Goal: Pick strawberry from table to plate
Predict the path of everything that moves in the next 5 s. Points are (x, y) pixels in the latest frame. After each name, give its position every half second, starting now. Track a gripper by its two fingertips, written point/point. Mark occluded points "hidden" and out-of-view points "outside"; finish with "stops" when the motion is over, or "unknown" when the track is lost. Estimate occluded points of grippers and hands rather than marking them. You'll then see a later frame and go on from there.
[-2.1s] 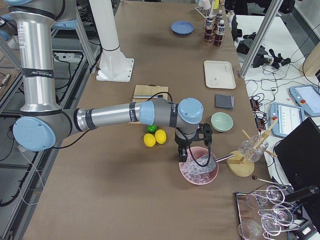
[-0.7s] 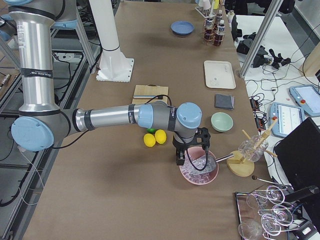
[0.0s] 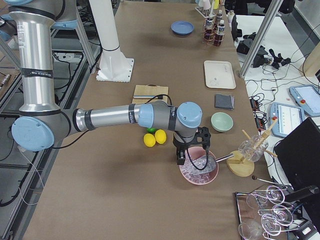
robot's left gripper: outside outside outside outside outside outside/(180, 2) outside/(182, 3) (189, 4)/(187, 8) (188, 14)/(186, 18) (187, 17)/(185, 22) (185, 19)/(183, 24)
robot's right gripper: (178, 143)/(179, 161) (179, 143)/(180, 161) (179, 143)/(180, 161) (181, 141)/(182, 159) (183, 139)/(184, 157) (187, 132)/(189, 149) (192, 121)/(193, 137) (192, 112)/(191, 126) (189, 108)/(188, 122) (188, 105)/(186, 117) (187, 102)/(185, 115)

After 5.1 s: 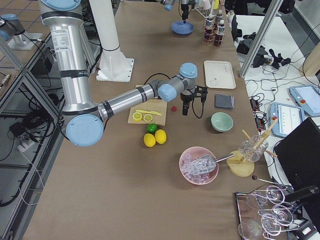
blue plate: (182, 28) (182, 29) (182, 30) (182, 32) (181, 40) (180, 48) (179, 56) (176, 59) (173, 63) (172, 66) (172, 69)
robot's left gripper: (185, 19)/(183, 24) (184, 22)/(182, 25) (182, 25)/(181, 26) (183, 26)/(183, 27) (185, 30)/(185, 30) (183, 39)/(183, 39) (178, 50)/(178, 50) (173, 55)/(174, 55) (171, 57)/(171, 57) stops
robot's right gripper: (187, 102)/(185, 114) (187, 101)/(185, 113) (188, 100)/(186, 112) (188, 100)/(186, 111) (189, 99)/(187, 111) (183, 99)/(182, 110) (175, 99)/(175, 109) (174, 102)/(174, 112) (174, 104)/(174, 113) (175, 107)/(175, 111) (178, 104)/(178, 107)

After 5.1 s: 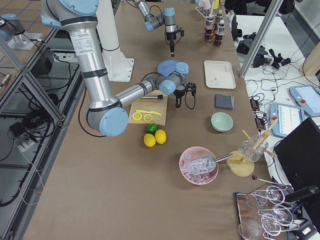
red strawberry: (178, 106) (180, 94) (179, 82) (173, 72) (172, 70) (171, 70) (171, 70) (171, 70) hidden hidden hidden
robot's left gripper: (172, 55)/(172, 57) (178, 48)/(176, 52) (187, 33)/(183, 38) (187, 25)/(183, 29) (185, 17)/(182, 22) (183, 11)/(180, 15) (182, 8)/(179, 12) (179, 3)/(176, 7) outside/(173, 1) stops
robot's right gripper: (179, 103)/(179, 107) (182, 92)/(182, 96) (180, 78)/(179, 81) (172, 70)/(172, 73) (172, 68)/(171, 70) (172, 69)/(172, 72) (171, 66)/(171, 71) (173, 62)/(171, 70) (179, 85)/(181, 95) (182, 122)/(186, 136) (179, 150)/(182, 167)

